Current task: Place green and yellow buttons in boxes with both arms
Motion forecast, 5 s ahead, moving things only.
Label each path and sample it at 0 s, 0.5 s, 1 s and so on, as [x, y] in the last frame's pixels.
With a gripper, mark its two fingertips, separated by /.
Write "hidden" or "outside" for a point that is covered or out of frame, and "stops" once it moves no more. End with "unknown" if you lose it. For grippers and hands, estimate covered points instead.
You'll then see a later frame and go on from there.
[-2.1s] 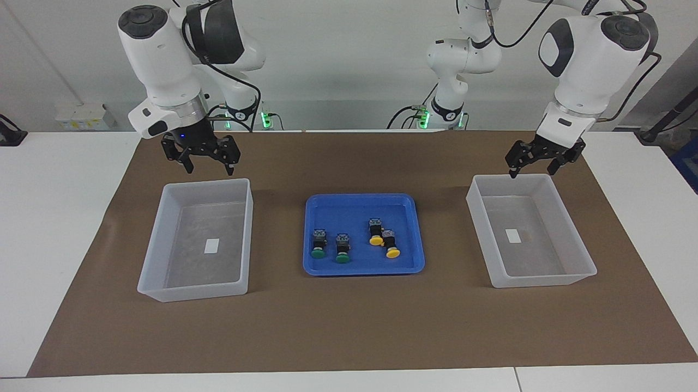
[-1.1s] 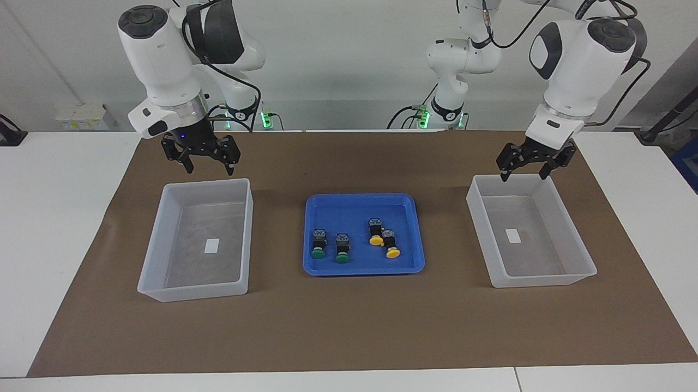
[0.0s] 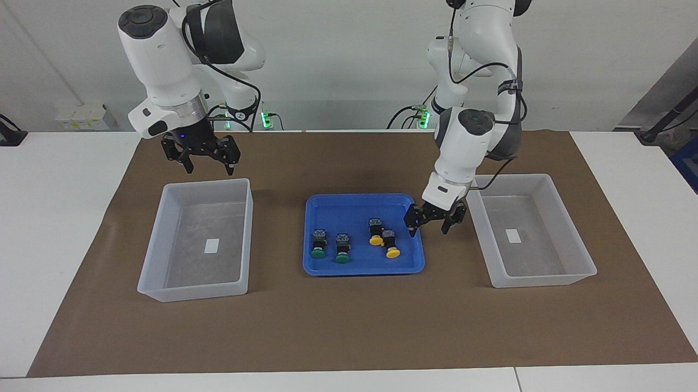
yellow push button: [390, 244] [390, 244] [390, 244] [390, 244] [389, 246] [391, 249] [395, 252] [427, 259] [477, 255] [518, 251] [558, 247]
robot's left gripper: [413, 236]/[443, 233] [386, 248]/[413, 244] [378, 245]/[404, 240] [374, 246]/[397, 241] [377, 247]/[390, 244] [378, 248]/[390, 245] [383, 251]/[395, 248] [414, 258]/[426, 252] [465, 251]/[478, 246] [520, 245]/[535, 243] [548, 240]/[565, 240]
robot's right gripper: [192, 171]/[229, 173] [192, 171]/[229, 173] [193, 169]/[231, 170] [186, 155]/[224, 157] stops

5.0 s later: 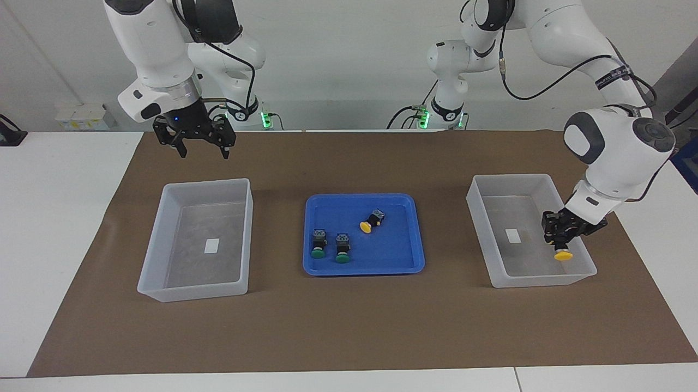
yellow push button: [561, 247] [566, 243] [557, 242] [548, 243] [539, 244] stops
robot's left gripper: [550, 240]/[567, 240] [555, 237]/[572, 238] [547, 238]/[562, 238] [546, 239]/[561, 239] [531, 239]/[552, 239] [533, 238]/[563, 237] [525, 232]/[556, 231] [490, 231]/[520, 227] stops
robot's right gripper: [185, 154]/[224, 156] [185, 154]/[224, 156] [185, 154]/[224, 156] [187, 156]/[226, 157] [208, 173]/[247, 171] [246, 201]/[284, 200] [286, 228]/[321, 228] [312, 242]/[345, 241] [327, 250]/[359, 249] [328, 252]/[355, 250] [333, 255]/[344, 254]

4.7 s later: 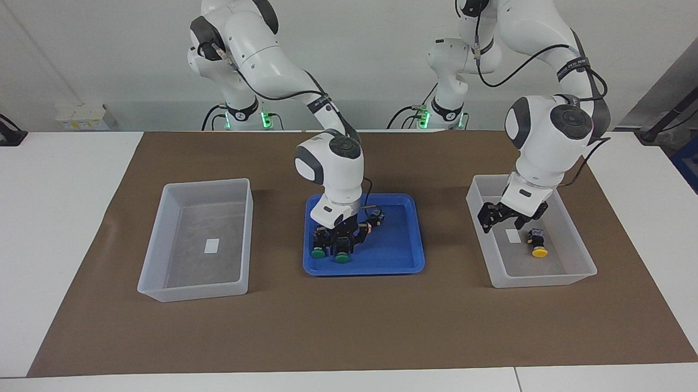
yellow push button: [372, 222] [372, 222] [372, 222] [372, 222] [372, 222] [372, 222] [373, 221] [377, 219] [378, 219] [388, 224] [400, 229]
green push button: [341, 248] [337, 249] [283, 246] [236, 242] [219, 253] [218, 257] stops
robot's left gripper: [487, 231]/[517, 227] [484, 231]/[513, 227] [460, 233]/[488, 231] [410, 232]/[437, 229] [379, 238]/[405, 237] [370, 234]/[398, 236] [366, 229]/[393, 235] [359, 223]/[386, 232] [363, 222]/[390, 232] [372, 225]/[385, 230] [393, 235]/[403, 238]
robot's right gripper: [331, 254]/[350, 252] [329, 255]/[340, 254] [278, 250]/[290, 250] [226, 246]/[238, 247] [216, 258]/[228, 258] [212, 263]/[223, 263] [212, 263]/[227, 263] [194, 246]/[230, 245] [233, 231]/[268, 230] [282, 227]/[316, 225] [300, 238]/[332, 238]

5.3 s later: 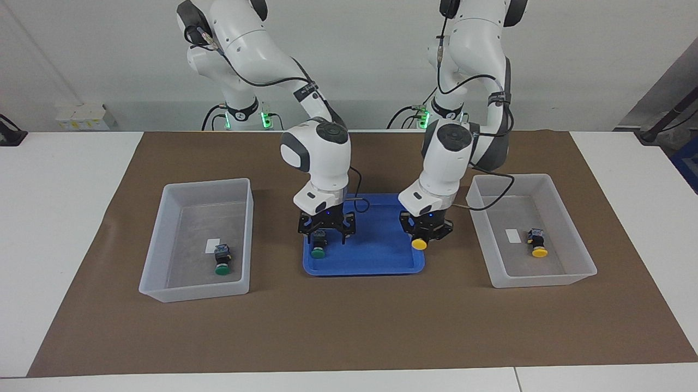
yellow push button: [422, 236] [489, 241] [540, 241] [540, 241] [528, 245] [520, 248] stops
green push button: [318, 244] [318, 244] [323, 244] [304, 245] [249, 248] [207, 251] [199, 254] [204, 259] stops
robot's left gripper: [413, 243]/[424, 245] [476, 248]/[488, 248] [527, 247]/[539, 247] [529, 247]/[540, 248] [516, 252]/[527, 252] [511, 253]/[531, 254] [519, 248]/[546, 250] [533, 221]/[562, 223] [540, 183]/[572, 186] [537, 157]/[569, 159] [535, 149]/[569, 150]
robot's right gripper: [310, 242]/[341, 243] [310, 247]/[337, 247] [316, 250]/[335, 250] [309, 255]/[319, 255] [241, 252]/[254, 252] [197, 259]/[209, 259] [195, 261]/[207, 261] [196, 264]/[208, 264] [189, 265]/[211, 264] [179, 242]/[210, 242] [185, 210]/[224, 209]

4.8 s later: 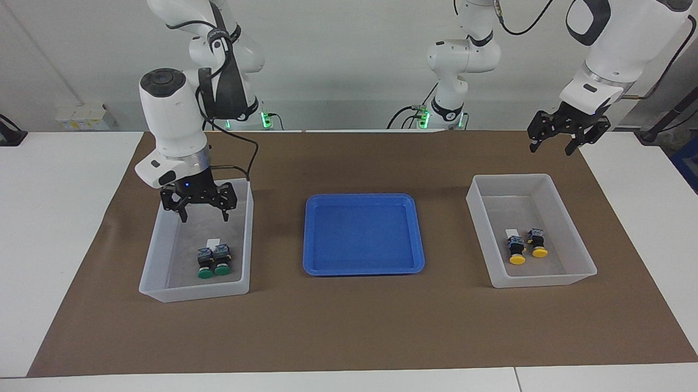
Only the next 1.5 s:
robot's right gripper: [186, 219]/[224, 218] [177, 198]/[218, 198] [176, 190]/[217, 190] [167, 164]/[208, 166]

